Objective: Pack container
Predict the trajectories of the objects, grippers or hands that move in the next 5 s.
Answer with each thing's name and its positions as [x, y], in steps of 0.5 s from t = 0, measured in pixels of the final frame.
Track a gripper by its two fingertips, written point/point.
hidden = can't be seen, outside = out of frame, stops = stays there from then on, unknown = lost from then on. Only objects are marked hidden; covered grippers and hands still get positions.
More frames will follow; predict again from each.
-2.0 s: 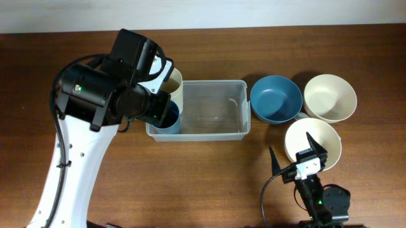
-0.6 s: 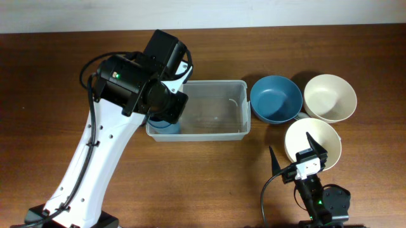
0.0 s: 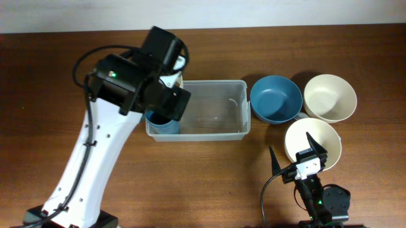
robot's left gripper: [151, 94]/[181, 106] [47, 75]/[89, 67] [52, 91]/[86, 81] stops
robot's right gripper: [271, 146]/[303, 134] [271, 146]/[303, 134] [271, 146]/[303, 134] [271, 146]/[303, 134] [268, 146]/[302, 130] [273, 123]/[307, 105] [267, 97]/[296, 98] [271, 93]/[299, 104] [286, 93]/[310, 109] [279, 102]/[303, 115] [278, 103]/[299, 114]

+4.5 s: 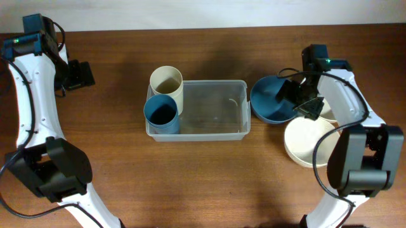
blue bowl: [276, 99] [275, 99] [275, 98] [275, 98] [275, 98] [275, 98] [273, 97] [271, 96] [273, 89] [277, 82] [276, 69]
robot's right gripper: [279, 102]/[303, 115] [278, 103]/[299, 114] [274, 108]/[296, 120] [282, 90]/[306, 101] [280, 92]/[303, 101] [277, 98]/[299, 106] [279, 104]/[292, 109] [286, 107]/[286, 107] [286, 107]/[286, 107] [297, 91]/[297, 91] [298, 80]/[298, 80]

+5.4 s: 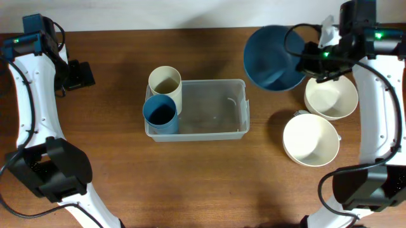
blue bowl: [276, 58] [243, 84] [216, 102] [209, 105] [209, 105] [207, 110] stops
robot's right gripper: [296, 68]/[296, 68] [257, 83]/[257, 83] [231, 107]/[231, 107] [230, 103]/[230, 103] [229, 106]/[229, 106] [226, 107]/[232, 107] [250, 75]/[266, 77] [340, 84]/[355, 95] [344, 105]/[357, 117] [340, 114]/[348, 121] [342, 120]/[342, 120]

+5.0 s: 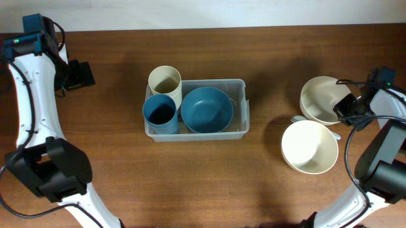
cream bowl: [327, 101] [324, 99] [332, 73] [274, 83] [226, 95] [214, 98] [208, 100] [207, 106] stops
robot's right gripper: [342, 120]/[342, 120] [339, 117]/[339, 117] [348, 91]/[348, 91] [292, 86]/[292, 86] [247, 96]/[247, 96] [237, 97]/[237, 97] [230, 99]/[230, 99] [225, 99]/[234, 98] [227, 100]/[235, 99] [231, 96]/[231, 96] [231, 101]/[231, 101]

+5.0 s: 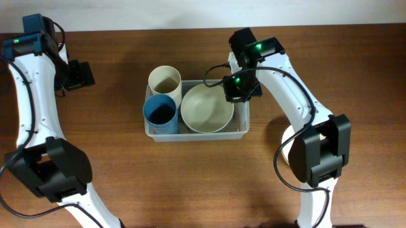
cream bowl: [310, 147] [310, 147] [310, 147] [310, 147] [310, 147] [310, 147] [310, 147] [310, 147] [310, 143] [305, 132] [287, 117]
robot's right gripper: [231, 101]/[231, 101] [231, 106]/[231, 106] [234, 87]/[238, 86] [271, 69]/[288, 70] [323, 116]/[342, 123] [306, 143]/[322, 152] [338, 152]/[350, 164] [328, 160]/[334, 166] [327, 164]/[327, 164] [318, 154]/[318, 154] [316, 117]/[316, 117]

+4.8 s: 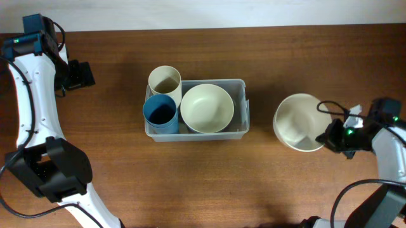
cream bowl: [303, 122] [268, 110] [234, 98] [216, 99] [208, 104] [207, 106] stops
robot's right gripper: [318, 138]/[318, 138] [286, 97]/[286, 97] [254, 94]/[254, 94] [240, 92]/[240, 92] [230, 101]/[230, 101] [228, 104]/[233, 103] [238, 98]/[240, 98] [296, 97]/[311, 100] [328, 108]/[344, 113] [303, 128]/[320, 134] [299, 123]/[319, 125]

